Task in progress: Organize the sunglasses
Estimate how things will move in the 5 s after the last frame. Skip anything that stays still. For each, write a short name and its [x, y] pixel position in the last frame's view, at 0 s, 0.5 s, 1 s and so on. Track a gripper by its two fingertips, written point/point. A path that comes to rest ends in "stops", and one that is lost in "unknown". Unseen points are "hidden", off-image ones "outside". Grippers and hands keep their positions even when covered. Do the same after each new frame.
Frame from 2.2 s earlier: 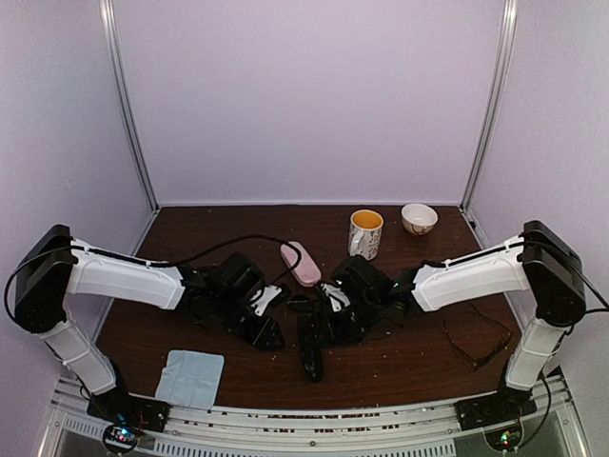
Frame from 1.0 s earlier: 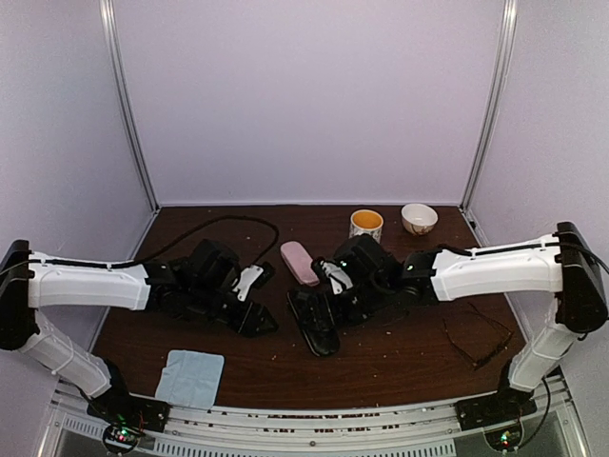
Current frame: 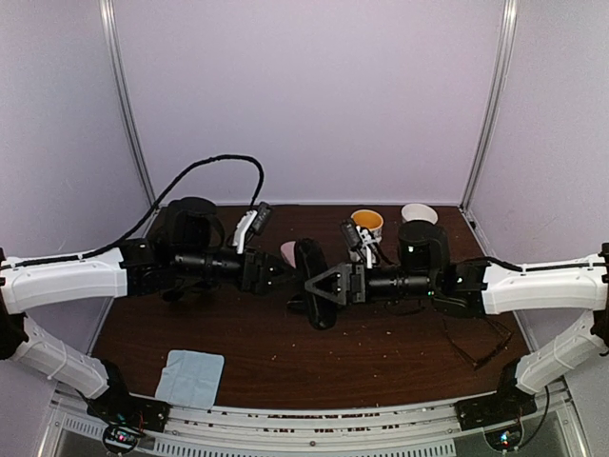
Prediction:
black glasses case with beige lining: [315, 284] [320, 281] [324, 284] [325, 285] [324, 278] [317, 267] [307, 253] [306, 252] [308, 242] [308, 256] [308, 262]
robot's left gripper: [284, 269]/[300, 276] [291, 267]/[305, 271] [295, 271]/[310, 275] [296, 273]/[309, 277] [275, 291]/[293, 293] [278, 253]/[288, 265] [291, 232]/[287, 247] [298, 231]/[293, 238] [300, 220]/[293, 227] [313, 228]/[307, 238] [318, 230]/[312, 232]
robot's right gripper: [306, 286]/[318, 288] [311, 283]/[321, 285] [315, 286]/[326, 289] [316, 288]/[327, 291] [322, 272]/[326, 273] [310, 272]/[313, 270] [305, 261]/[304, 258] [301, 261]/[302, 257] [307, 247]/[302, 248] [306, 263]/[304, 260] [303, 273]/[302, 267]

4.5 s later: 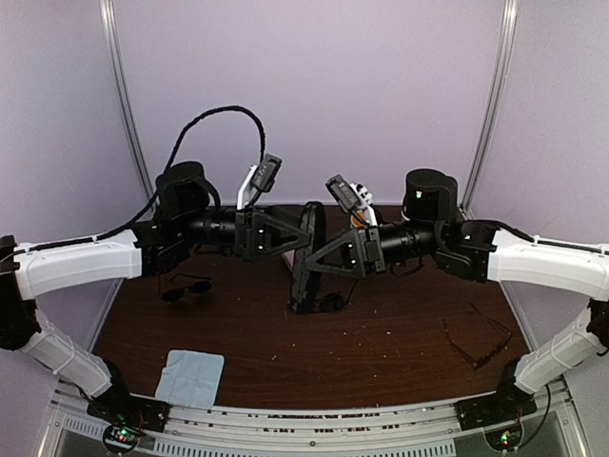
black glasses case with beige lining: [308, 257] [308, 262] [308, 265] [309, 267] [307, 267] [306, 271] [313, 272] [317, 266] [317, 276] [315, 325] [311, 344]
robot's left gripper: [314, 230]/[308, 239] [318, 230]/[312, 232] [318, 234]/[314, 238] [314, 235]/[318, 238] [314, 236]/[317, 239] [314, 239]/[308, 242] [315, 238]/[312, 243] [304, 238]/[301, 242] [303, 247]/[305, 251] [307, 300]/[318, 300] [304, 320]/[316, 319]
robot's right gripper: [306, 264]/[304, 260] [303, 273]/[302, 267] [306, 277]/[307, 269] [306, 271]/[311, 268] [305, 271]/[310, 267] [312, 277]/[310, 270] [317, 278]/[319, 267] [342, 266]/[351, 257] [347, 270]/[357, 262] [345, 289]/[362, 285] [338, 298]/[357, 296]

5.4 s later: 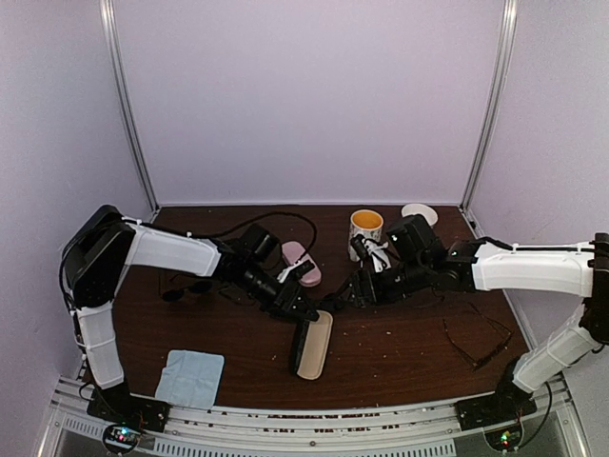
black glasses case with beige lining: [311, 344] [309, 344] [295, 334] [296, 334] [296, 334] [296, 334] [296, 338] [286, 343] [253, 305] [257, 299] [274, 294]
black sunglasses: [318, 301] [318, 301] [318, 301] [318, 301] [318, 301] [318, 301] [318, 301] [318, 301] [318, 301] [326, 301] [342, 299]
robot's left gripper: [304, 321]/[316, 318] [298, 320]/[313, 319] [293, 310]/[311, 312] [286, 301]/[306, 303] [260, 287]/[282, 293] [257, 307]/[272, 314] [260, 307]/[275, 313] [247, 290]/[263, 297] [218, 273]/[237, 280] [210, 279]/[229, 286] [210, 279]/[229, 286]
robot's right gripper: [334, 299]/[354, 298] [338, 307]/[359, 304] [347, 313]/[369, 311] [348, 311]/[369, 308] [336, 313]/[357, 310] [326, 330]/[337, 329] [326, 345]/[332, 345] [320, 345]/[321, 345] [286, 300]/[286, 300] [284, 300]/[284, 301] [324, 299]/[325, 299]

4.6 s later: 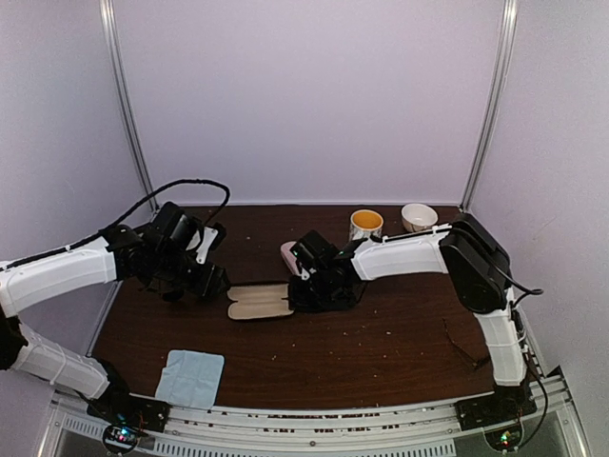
black glasses case with beige lining: [261, 301] [279, 291] [298, 282] [300, 281] [299, 282] [304, 277] stops
black sunglasses: [328, 301] [347, 298] [366, 295] stops
robot's left gripper: [209, 279]/[229, 286] [210, 279]/[229, 286] [210, 279]/[229, 286] [210, 279]/[229, 286] [210, 280]/[229, 287] [211, 281]/[229, 287] [211, 282]/[230, 288] [212, 282]/[230, 288] [208, 284]/[226, 291] [199, 323]/[217, 329] [208, 355]/[225, 361]
robot's right gripper: [293, 306]/[294, 306] [328, 296]/[329, 297] [329, 291]/[337, 294] [329, 292]/[335, 294] [328, 293]/[329, 294] [334, 286]/[335, 286] [335, 277]/[335, 277] [329, 276]/[338, 278] [332, 269]/[349, 272] [350, 279]/[371, 280] [358, 293]/[379, 293]

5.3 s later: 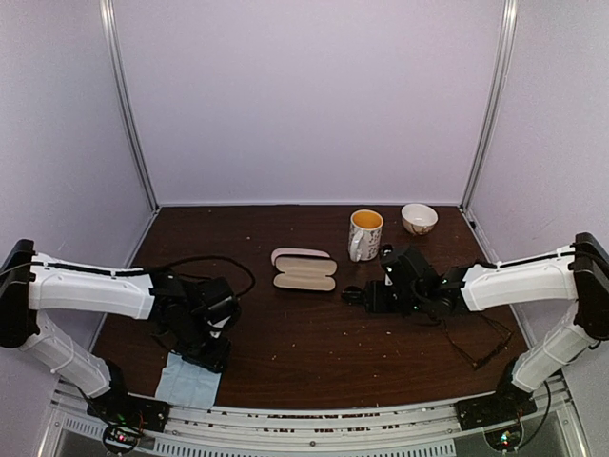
light blue cleaning cloth: [190, 379] [192, 378] [201, 372] [232, 359] [259, 343] [262, 339] [260, 338] stops
robot's left gripper: [209, 363]/[224, 369] [215, 365]/[225, 368] [220, 363]/[220, 363] [261, 348]/[261, 348] [284, 320]/[285, 320] [270, 307]/[284, 310] [232, 332]/[254, 343] [226, 337]/[242, 344] [226, 345]/[240, 352] [223, 349]/[237, 354] [221, 349]/[235, 354]
robot's right gripper: [361, 296]/[382, 296] [361, 299]/[382, 298] [362, 301]/[383, 300] [369, 298]/[390, 297] [374, 298]/[395, 296] [354, 316]/[371, 304] [327, 328]/[337, 308] [295, 329]/[302, 316] [277, 335]/[284, 325] [276, 338]/[283, 329] [279, 336]/[279, 336]

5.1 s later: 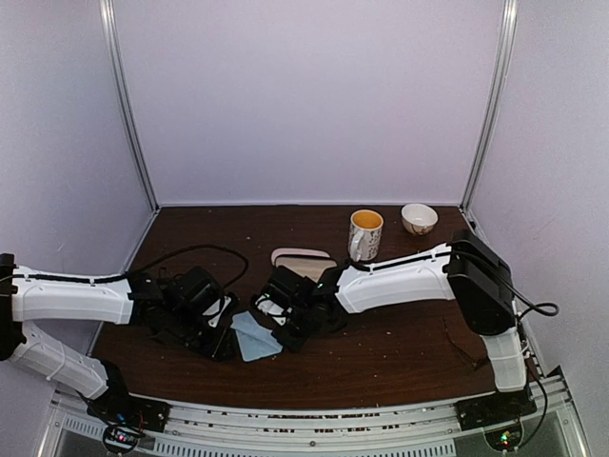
light blue cleaning cloth: [255, 337] [273, 337] [283, 338] [287, 340] [289, 342] [290, 342] [290, 342] [293, 342] [298, 341] [299, 334] [310, 322]
robot's left gripper: [221, 349]/[235, 354] [226, 352]/[239, 357] [242, 350]/[253, 357] [268, 356]/[275, 367] [277, 357]/[283, 369] [282, 358]/[287, 370] [283, 360]/[287, 370] [284, 359]/[284, 359] [285, 352]/[285, 352] [286, 331]/[286, 331] [285, 298]/[285, 298]
robot's right gripper: [285, 337]/[285, 337] [313, 340]/[313, 340] [324, 342]/[324, 342] [327, 341]/[327, 341] [326, 338]/[326, 338] [325, 338]/[325, 338] [325, 338]/[325, 338] [326, 338]/[326, 338] [331, 336]/[331, 336] [328, 316]/[328, 316] [326, 290]/[327, 290]

